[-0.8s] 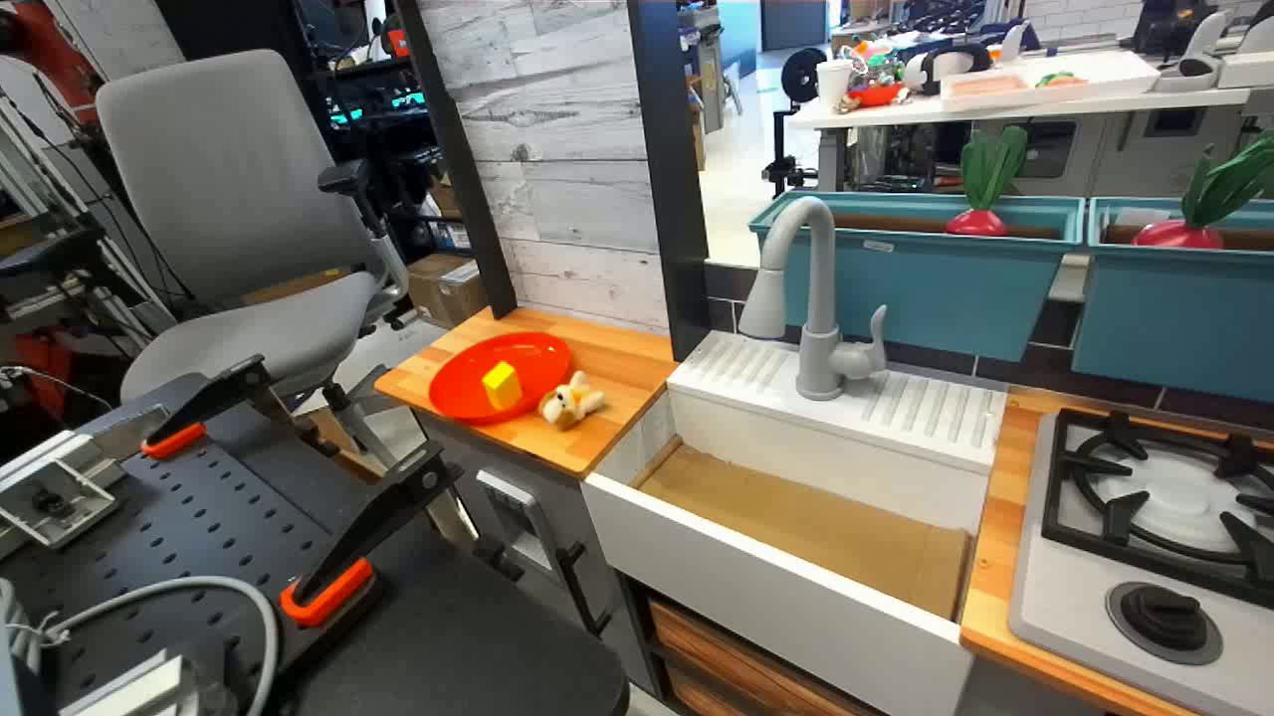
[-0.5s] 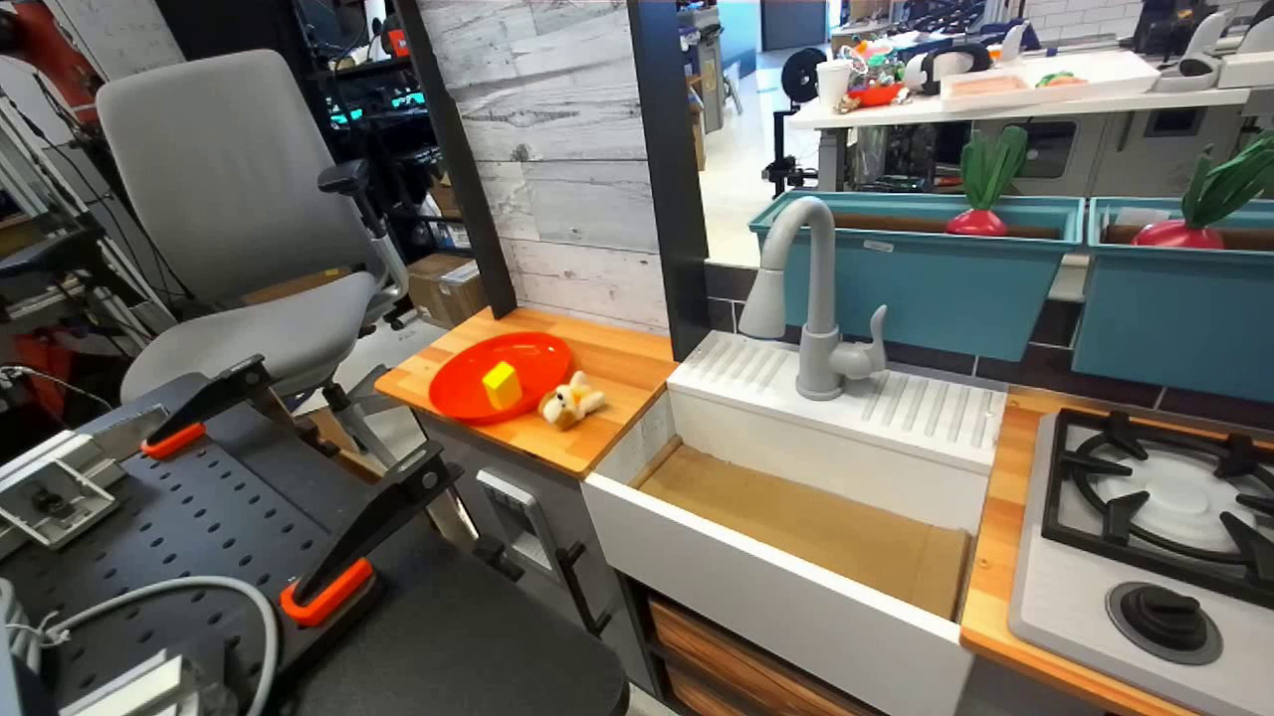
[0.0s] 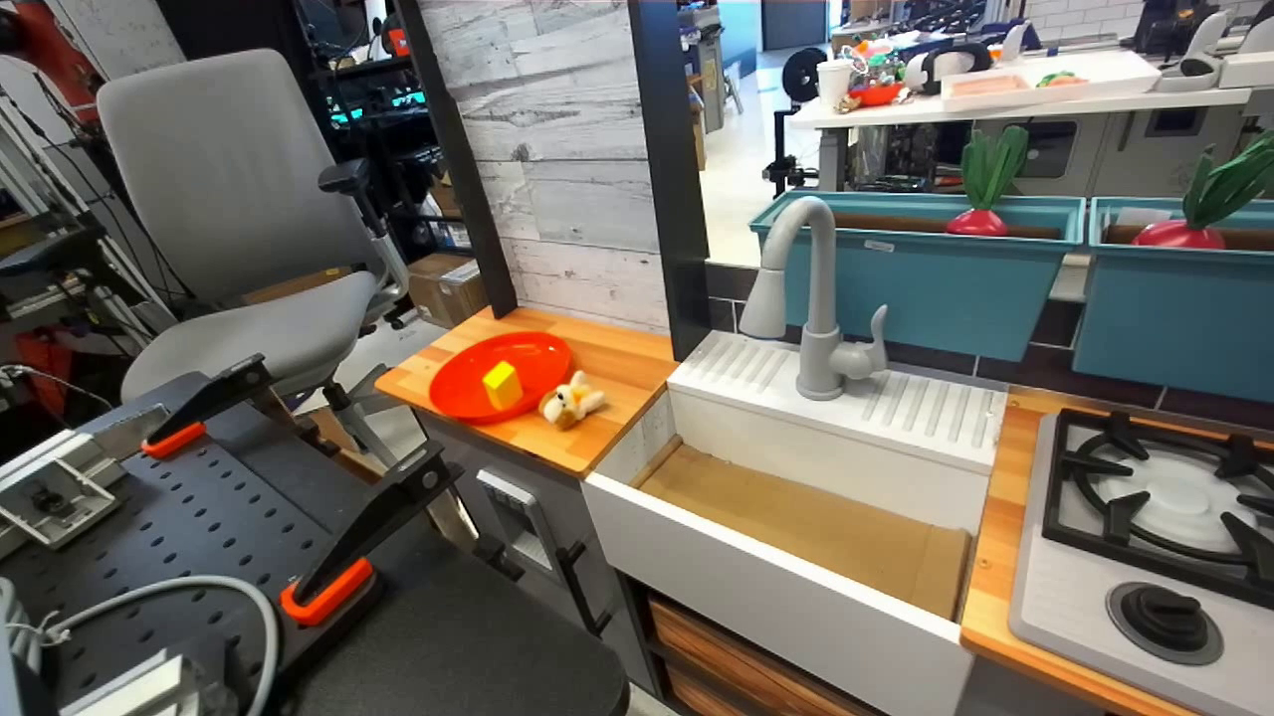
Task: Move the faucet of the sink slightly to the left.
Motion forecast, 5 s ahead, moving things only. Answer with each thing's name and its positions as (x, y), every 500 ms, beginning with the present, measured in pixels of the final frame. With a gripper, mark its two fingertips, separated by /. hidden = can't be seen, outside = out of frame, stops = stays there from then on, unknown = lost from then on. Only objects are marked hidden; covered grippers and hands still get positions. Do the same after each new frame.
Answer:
gripper: outside outside outside (689, 85)/(628, 70) (705, 92)/(641, 79) (755, 164)/(681, 152) (801, 242)/(722, 226) (822, 270)/(761, 256) (786, 271)/(765, 266) (768, 272)/(751, 263) (752, 264)/(737, 254)

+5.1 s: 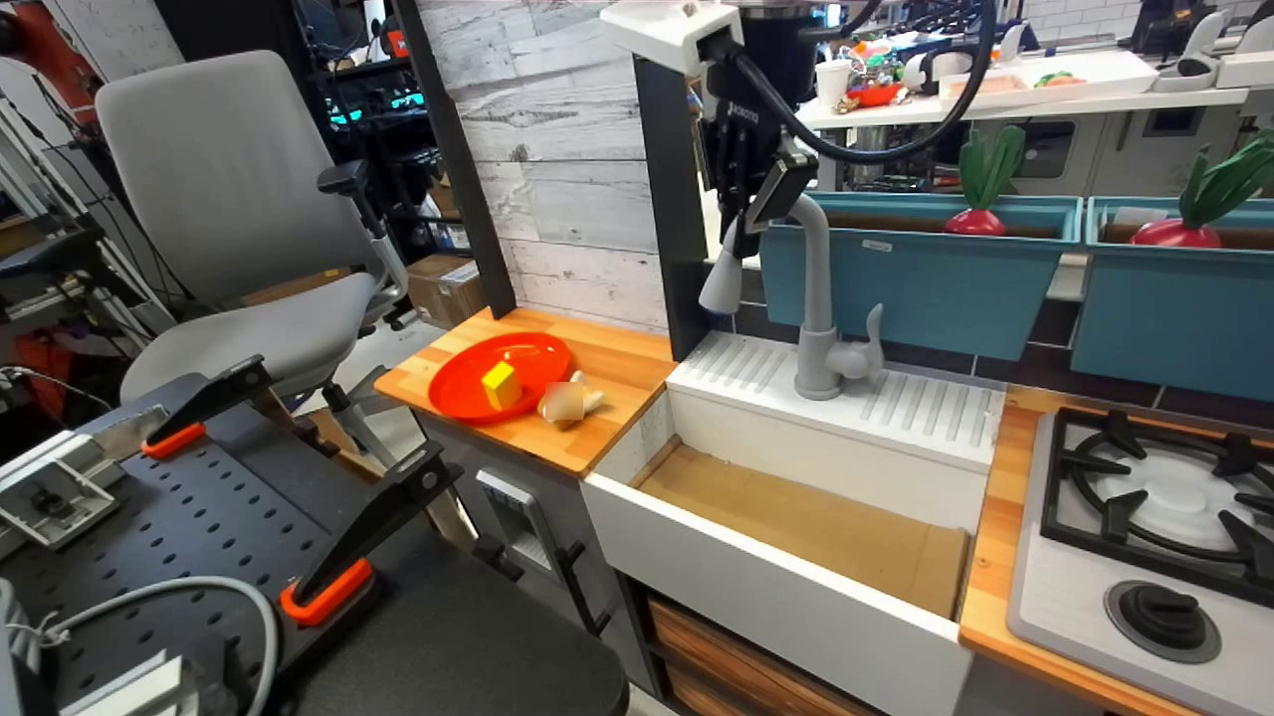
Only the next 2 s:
gripper: (746, 257)/(732, 247) (742, 248)/(733, 237) (741, 240)/(735, 227) (740, 235)/(726, 208) (736, 232)/(709, 181)

